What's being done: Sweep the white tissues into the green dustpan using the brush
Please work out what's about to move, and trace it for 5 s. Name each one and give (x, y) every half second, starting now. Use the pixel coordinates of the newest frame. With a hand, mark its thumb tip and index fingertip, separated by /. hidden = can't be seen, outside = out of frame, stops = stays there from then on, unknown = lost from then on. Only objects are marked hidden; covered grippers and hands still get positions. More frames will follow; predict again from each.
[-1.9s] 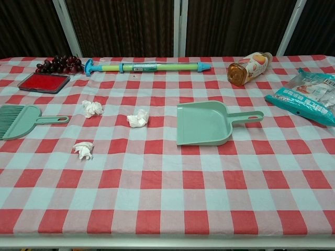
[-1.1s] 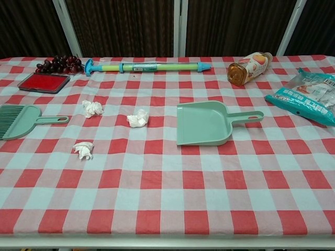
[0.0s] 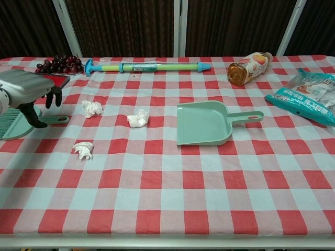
green hand brush: (25, 121) (25, 121) (25, 121) (26, 124) (24, 111) (23, 106) (21, 109) (22, 110) (24, 110) (40, 105) (66, 104)
green dustpan: (210, 123) (210, 123) (210, 123) (210, 123) (210, 123) (210, 123) (210, 123) (210, 123) (211, 131) (199, 114) (195, 113)
left robot hand: (46, 125)/(48, 107) (45, 129)/(43, 115) (48, 126)/(44, 116) (49, 124)/(43, 116) (46, 106)/(42, 98) (41, 100)/(39, 90) (39, 103)/(37, 94) (40, 104)/(39, 95) (43, 103)/(42, 94) (59, 96)/(57, 88) (84, 92)/(82, 85)
right robot hand: outside outside outside outside outside (297, 106)/(280, 85) (267, 117)/(253, 101) (250, 123)/(238, 110) (243, 121)/(236, 112) (235, 108)/(228, 98) (228, 107)/(221, 98)

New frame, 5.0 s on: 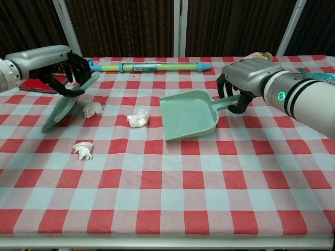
green hand brush: (66, 104) (103, 104) (134, 104) (141, 96) (121, 96) (77, 110) (97, 124) (125, 122) (146, 119) (158, 104) (133, 96)
green dustpan: (195, 113) (185, 116) (181, 118) (177, 122) (175, 125) (177, 127) (176, 131) (168, 134) (164, 132) (163, 128) (168, 117)
crumpled white tissue: (93, 109) (110, 112) (132, 119) (151, 125) (163, 130) (165, 133) (166, 138) (157, 141) (159, 135) (166, 121) (163, 112)
crumpled white tissue: (138, 119) (138, 119) (148, 121) (169, 127) (183, 133) (185, 135) (186, 138) (177, 142) (176, 138) (178, 129) (178, 118)
crumpled white tissue: (84, 150) (84, 150) (84, 150) (84, 150) (84, 150) (84, 150) (95, 151) (124, 149) (147, 143) (158, 131) (151, 120)
left robot hand: (84, 92)/(82, 85) (118, 90)/(115, 84) (148, 88)/(143, 84) (153, 77)/(149, 73) (132, 76)/(128, 71) (89, 91)/(85, 86) (111, 105)/(105, 99) (139, 102)/(132, 97) (162, 98)/(154, 93) (172, 83)/(164, 79) (148, 77)/(142, 72)
right robot hand: (228, 107)/(221, 98) (218, 110)/(212, 101) (212, 111)/(206, 102) (209, 116)/(203, 107) (209, 119)/(202, 110) (211, 120)/(204, 110) (210, 119)/(202, 109) (202, 122)/(193, 113) (198, 123)/(191, 113) (197, 120)/(191, 110) (203, 112)/(197, 102)

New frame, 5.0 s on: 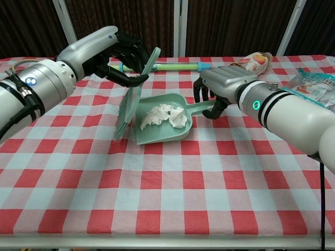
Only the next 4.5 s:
green hand brush: (133, 96) (109, 95) (89, 91) (95, 96) (129, 104) (152, 104) (157, 93) (113, 86) (88, 108) (86, 114)
green dustpan: (168, 117) (172, 128) stops
crumpled white tissue: (163, 112) (161, 120) (158, 119) (157, 119) (157, 119) (159, 119) (164, 118) (167, 118) stops
crumpled white tissue: (178, 118) (178, 125) (175, 125) (174, 125) (174, 125) (174, 125) (179, 125) (182, 125) stops
crumpled white tissue: (151, 120) (152, 131) (150, 135) (150, 137) (150, 137) (155, 135) (163, 133) (167, 132) stops
left robot hand: (148, 77)/(142, 72) (123, 76)/(117, 71) (103, 73)/(97, 68) (106, 76)/(100, 71) (140, 83)/(134, 79) (165, 85)/(158, 80) (170, 73)/(163, 68) (130, 72)/(124, 64) (88, 87)/(90, 75) outside
right robot hand: (203, 112)/(197, 102) (206, 119)/(198, 104) (225, 108)/(211, 76) (269, 96)/(255, 52) (301, 89)/(289, 42) (307, 88)/(298, 42) (311, 86)/(301, 41) (315, 86)/(305, 42) (325, 84)/(315, 43) outside

